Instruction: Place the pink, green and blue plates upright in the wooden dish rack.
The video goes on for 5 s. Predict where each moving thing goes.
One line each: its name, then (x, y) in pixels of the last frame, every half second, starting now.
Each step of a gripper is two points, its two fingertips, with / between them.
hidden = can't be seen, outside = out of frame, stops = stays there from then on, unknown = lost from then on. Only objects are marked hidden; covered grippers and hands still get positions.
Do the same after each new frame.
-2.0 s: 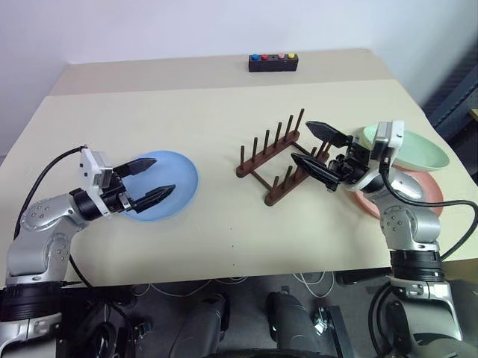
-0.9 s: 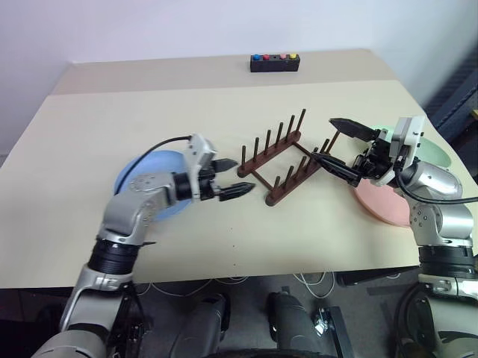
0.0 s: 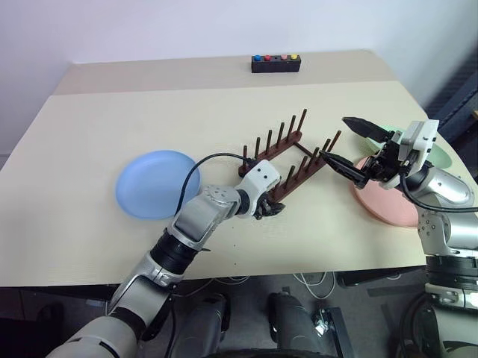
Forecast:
wooden dish rack: (284, 160) (282, 152) (275, 149) (280, 157) (284, 163) (283, 159) (282, 155) (281, 148) (279, 140) (277, 132) (277, 129)
left gripper: (270, 191)/(285, 207) (262, 185)/(268, 192) (244, 175)/(250, 186) (242, 168)/(248, 187) (231, 153)/(239, 175) (237, 162)/(244, 178) (244, 170)/(249, 180) (246, 172)/(249, 177) (241, 165)/(244, 168) (236, 157)/(240, 160) (232, 152)/(236, 160)
right gripper: (342, 119)/(320, 151) (346, 114)/(323, 147) (350, 109)/(327, 142) (351, 108)/(328, 141) (347, 112)/(329, 140) (332, 135)/(319, 155) (317, 158)/(309, 169) (304, 177)/(301, 181) (302, 166)/(299, 170) (301, 155)/(297, 159) (313, 158)/(306, 165)

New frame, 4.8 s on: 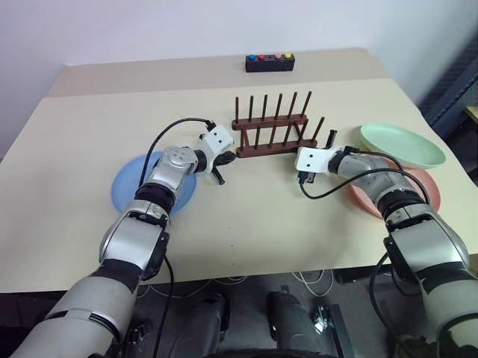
pink plate: (397, 189) (397, 189) (397, 189) (397, 189) (385, 164) (374, 138) (365, 76) (344, 49) (330, 66) (318, 89) (311, 98)
left gripper: (234, 153)/(237, 157) (230, 151)/(234, 164) (226, 150)/(231, 172) (223, 147)/(229, 176) (221, 143)/(228, 172) (219, 139)/(227, 169) (217, 134)/(227, 163) (208, 122)/(222, 155) (201, 118)/(218, 151) stops
right gripper: (300, 151)/(297, 156) (331, 168)/(321, 179) (362, 186)/(346, 201) (385, 207)/(364, 227) (382, 174)/(368, 187) (378, 141)/(372, 148) (393, 54)/(390, 54) (379, 17)/(377, 14) (356, 39)/(353, 38) (333, 66)/(330, 65) (324, 73)/(320, 72)

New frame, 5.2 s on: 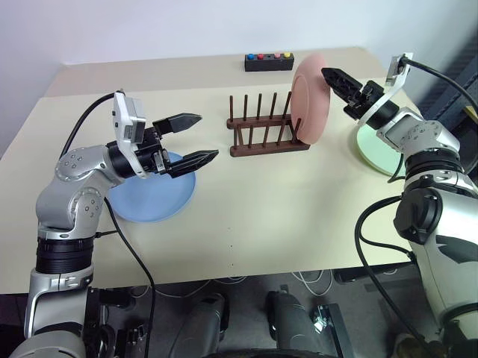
green plate: (397, 149) (397, 149) (397, 149) (399, 149) (396, 148) (394, 147) (396, 129) (383, 55) (339, 13) (287, 61) (276, 80)
left gripper: (202, 117)/(219, 151) (204, 119)/(220, 152) (205, 119)/(222, 152) (205, 119)/(221, 152) (221, 135)/(234, 171) (226, 135)/(238, 171) (223, 138)/(235, 173) (222, 135)/(235, 169) (217, 130)/(232, 163) (214, 128)/(229, 160) (214, 127)/(229, 161)
right gripper: (326, 70)/(321, 69) (329, 69)/(324, 67) (335, 76)/(314, 85) (357, 51)/(350, 49) (402, 107)/(371, 118) (377, 136)/(354, 159) (374, 131)/(368, 145) (379, 68)/(376, 69) outside (301, 48)/(298, 45) (284, 70)/(280, 69)

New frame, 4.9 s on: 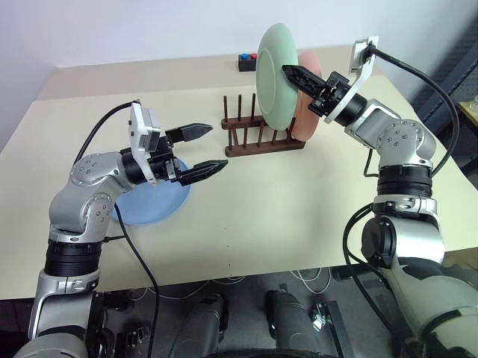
green plate: (277, 77) (272, 93) (270, 99) (271, 99) (273, 99) (277, 100) (272, 99) (270, 99) (271, 99) (271, 99) (275, 100)
blue plate: (147, 189) (147, 189) (147, 189) (147, 188) (149, 187) (152, 186) (148, 188) (147, 188) (152, 184) (147, 93) (157, 50)
left gripper: (214, 128)/(229, 161) (214, 126)/(229, 161) (213, 126)/(229, 161) (193, 129)/(211, 159) (105, 148)/(132, 154) (103, 160)/(114, 163) (105, 177)/(131, 169) (118, 194)/(129, 187) (122, 197)/(125, 194) (120, 127)/(122, 123) (146, 102)/(144, 98)
right gripper: (285, 68)/(282, 66) (278, 81)/(273, 80) (285, 71)/(269, 75) (297, 52)/(280, 75) (270, 122)/(273, 164) (264, 124)/(267, 162) (264, 124)/(265, 157) (268, 123)/(267, 154) (270, 121)/(269, 152) (263, 123)/(260, 165) (222, 108)/(222, 152)

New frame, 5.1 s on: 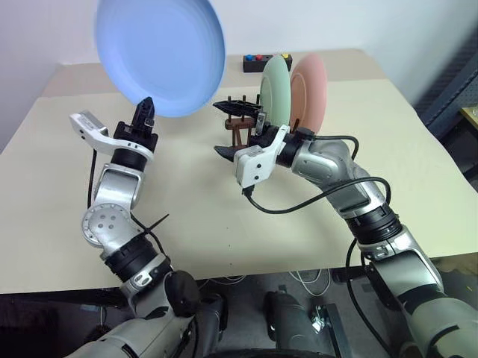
pink plate: (308, 98) (308, 98) (308, 98) (308, 98) (307, 97) (300, 95) (300, 95) (300, 92) stops
blue plate: (160, 45) (206, 49) (226, 41) (239, 9) (240, 25) (238, 74) (240, 87) (238, 103) stops
left gripper: (152, 101)/(150, 96) (183, 101)/(181, 96) (192, 98)/(191, 92) (184, 101)/(192, 97) (145, 115)/(169, 122) (155, 130)/(176, 148) (167, 133)/(188, 151) (164, 130)/(188, 149) (165, 128)/(189, 147) (166, 133)/(189, 153) (154, 150)/(175, 177)
right gripper: (212, 104)/(214, 148) (209, 103)/(214, 128) (206, 94)/(209, 103) (206, 24)/(205, 31) (230, 7)/(226, 7) (245, 42)/(242, 40) (246, 59)/(243, 57) (237, 66)/(231, 64) (231, 53)/(225, 51) (258, 36)/(253, 41) (297, 118)/(291, 150)

